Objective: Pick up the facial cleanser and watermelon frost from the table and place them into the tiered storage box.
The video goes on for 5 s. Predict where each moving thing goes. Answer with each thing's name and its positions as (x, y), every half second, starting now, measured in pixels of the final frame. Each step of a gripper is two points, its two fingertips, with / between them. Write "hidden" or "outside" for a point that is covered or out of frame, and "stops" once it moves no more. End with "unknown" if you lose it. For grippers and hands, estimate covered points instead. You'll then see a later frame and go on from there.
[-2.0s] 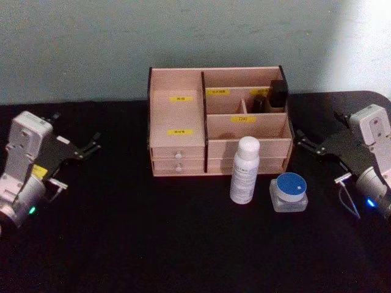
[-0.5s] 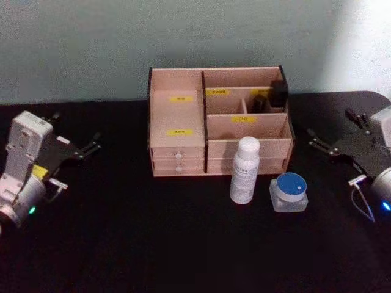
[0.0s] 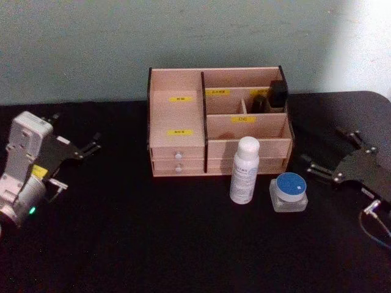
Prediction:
white facial cleanser bottle: (245, 170) (245, 170) (245, 170) (245, 170) (245, 170) (245, 170) (245, 170) (245, 170) (244, 167) (243, 139) (242, 106)
robot's right gripper: (305, 156)/(338, 130) (269, 176)/(297, 147) (247, 182)/(272, 154) (236, 181)/(260, 154) (233, 176)/(258, 151) (233, 176)/(258, 151) (235, 172)/(254, 153) (237, 170)/(252, 155) (238, 169)/(252, 154) (237, 140)/(251, 124) (236, 101)/(253, 87)

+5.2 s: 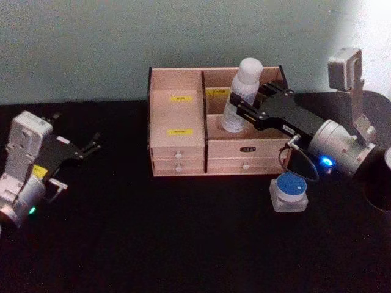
white facial cleanser bottle: (241, 96) (239, 82) (240, 73) (237, 79) (234, 85) (232, 93) (232, 96) stops
robot's right gripper: (234, 94)/(251, 81) (232, 78)/(250, 67) (233, 71)/(250, 60) (230, 74)/(247, 64) (226, 84)/(242, 73) (225, 90)/(241, 80) (224, 93)/(240, 84) (224, 94)/(241, 83) (220, 97)/(247, 81) (228, 91)/(256, 73) (262, 110)/(291, 89)

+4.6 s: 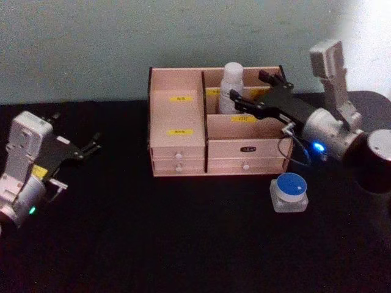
robot's right gripper: (232, 91)/(261, 73) (269, 118)/(298, 97) (285, 166)/(313, 144) (285, 186)/(313, 165) (280, 189)/(306, 170) (278, 192)/(304, 173) (278, 193)/(304, 174) (278, 195)/(304, 176) (279, 195)/(304, 176) (279, 194)/(303, 176) (281, 192)/(300, 178)

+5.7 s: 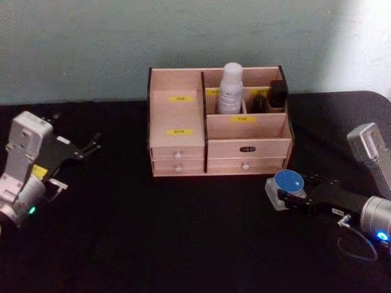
cream jar with blue lid: (286, 190) (277, 188) (259, 182) (233, 167) (210, 147) (196, 133) (185, 123) (183, 120) (181, 118) stops
robot's right gripper: (282, 192)/(300, 178) (277, 193)/(295, 178) (256, 183)/(272, 167) (232, 170)/(247, 152) (208, 149)/(223, 130) (192, 132)/(207, 114) (182, 123)/(197, 107) (176, 116)/(192, 101) stops

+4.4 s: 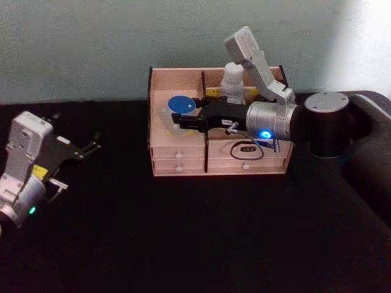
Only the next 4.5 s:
robot's right gripper: (175, 115)/(192, 101) (176, 115)/(192, 101) (174, 118)/(195, 101) (173, 119)/(196, 99) (187, 122)/(210, 100) (245, 147)/(269, 125) (319, 130)/(356, 114) (323, 142)/(360, 130) (318, 147)/(355, 134) (318, 147)/(355, 134)

